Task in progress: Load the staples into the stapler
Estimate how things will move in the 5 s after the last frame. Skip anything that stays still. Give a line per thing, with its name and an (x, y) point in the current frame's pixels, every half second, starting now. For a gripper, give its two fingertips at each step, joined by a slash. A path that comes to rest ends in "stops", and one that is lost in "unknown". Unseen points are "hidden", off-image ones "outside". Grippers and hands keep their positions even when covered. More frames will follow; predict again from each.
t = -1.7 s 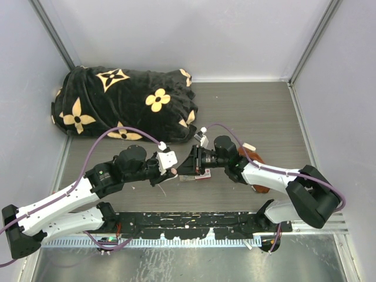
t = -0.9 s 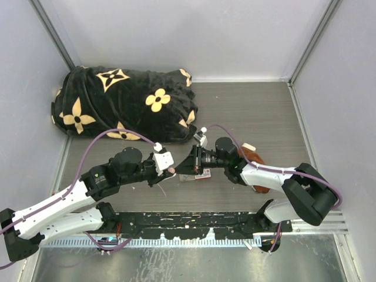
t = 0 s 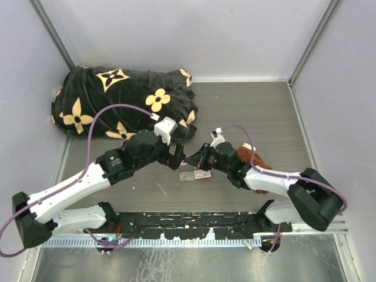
pink mini stapler: (186, 162) hidden hidden (185, 157) (184, 156) (183, 155) (184, 154) (186, 153) stops
robot's left gripper: (167, 143)/(185, 155) (168, 152)/(186, 155) (170, 156)/(186, 159) (168, 153)/(183, 156) (157, 154)/(172, 155) (152, 160)/(166, 160) (160, 155)/(174, 155) (163, 154)/(176, 153) (154, 144)/(171, 145) (133, 136)/(152, 136) (127, 138)/(147, 140)
robot's right gripper: (186, 161)/(186, 161) (187, 159)/(187, 159) (188, 158)/(188, 158) (188, 155)/(188, 155) (191, 156)/(192, 156) (195, 156)/(195, 156) (195, 151)/(196, 151) (197, 150)/(202, 152) (210, 140)/(222, 142) (232, 135)/(248, 137) (239, 140)/(255, 141)

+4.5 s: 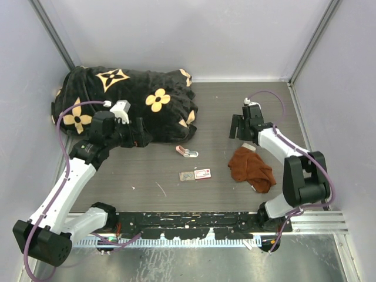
beige mini stapler: (249, 147) (249, 147) (249, 147) (250, 147) (251, 147) (250, 148) (247, 147) (246, 146) (246, 146) (240, 142) (233, 138)
robot's left gripper: (133, 136)/(152, 137) (127, 138)/(147, 140) (127, 138)/(147, 140) (126, 139)/(147, 141) (125, 139)/(145, 141) (118, 138)/(140, 140) stops
robot's right gripper: (232, 135)/(248, 137) (239, 140)/(255, 142) (245, 144)/(252, 145) (246, 136)/(247, 136) (243, 138)/(254, 140) (244, 145)/(256, 147) (240, 144)/(249, 146) (224, 136)/(232, 137) (242, 137)/(256, 141) (238, 144)/(252, 149) (225, 136)/(238, 139)

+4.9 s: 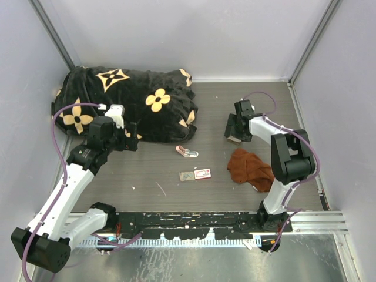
beige mini stapler: (234, 139) (229, 137) (229, 140) (218, 143) (214, 144) (212, 143) (208, 143) (203, 143) (190, 164) (185, 171) (184, 172)
robot's left gripper: (116, 137)/(137, 139) (116, 138)/(137, 140) (116, 138)/(137, 140) (120, 139)/(140, 141) (180, 139)/(196, 148) (213, 135)/(225, 146) (216, 141)/(219, 144) (206, 144)/(208, 147) (191, 162)/(193, 166) (185, 170)/(186, 175) (184, 170)/(185, 174)
robot's right gripper: (227, 137)/(241, 140) (222, 136)/(236, 138) (222, 139)/(238, 137) (209, 142)/(222, 139) (227, 128)/(242, 131) (236, 130)/(252, 136) (236, 135)/(251, 142) (231, 137)/(245, 143) (209, 153)/(215, 158) (192, 167)/(196, 171) (186, 171)/(189, 173)

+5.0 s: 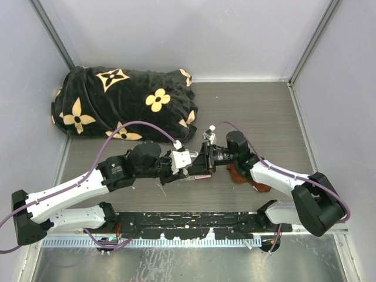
beige mini stapler: (184, 172) (183, 172) (182, 173) (181, 173) (180, 172) hidden (182, 162) hidden hidden hidden hidden
robot's left gripper: (184, 170)/(185, 174) (182, 171)/(183, 175) (180, 171)/(182, 175) (180, 171)/(181, 175) (179, 171)/(180, 175) (176, 157)/(184, 179) (157, 146)/(177, 151) (165, 155)/(183, 158) (167, 157)/(183, 160) (166, 157)/(181, 161) (165, 157)/(180, 160)
robot's right gripper: (186, 171)/(188, 174) (184, 173)/(185, 174) (183, 175)/(183, 177) (182, 175)/(182, 176) (180, 175)/(181, 176) (178, 168)/(178, 168) (183, 162)/(183, 162) stops

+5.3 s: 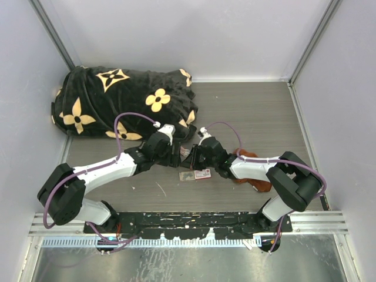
robot's left gripper: (165, 156)/(179, 159) (160, 156)/(174, 158) (154, 157)/(168, 159) (149, 160)/(164, 162) (149, 159)/(165, 162) (150, 157)/(167, 160) (147, 149)/(166, 151) (129, 137)/(149, 139) (124, 141)/(145, 145) stops
robot's right gripper: (182, 164)/(183, 165) (184, 165)/(185, 165) (186, 164)/(187, 164) (191, 161)/(191, 162) (190, 162)/(194, 163) (192, 158)/(200, 160) (194, 158)/(206, 156) (191, 178)/(198, 173) (189, 176)/(194, 172) stops

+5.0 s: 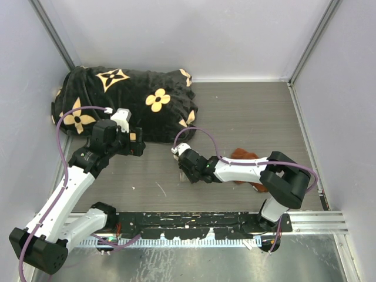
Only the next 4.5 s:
robot's left gripper: (124, 141)/(145, 145) (124, 142)/(145, 145) (124, 141)/(145, 145) (125, 142)/(145, 146) (132, 144)/(151, 146) (163, 151)/(180, 149) (171, 153)/(184, 151) (176, 152)/(184, 151) (179, 152)/(182, 151) (177, 154)/(181, 154)
robot's right gripper: (190, 176)/(193, 174) (191, 176)/(193, 174) (193, 165)/(195, 162) (192, 167)/(194, 164) (199, 169)/(202, 167) stops

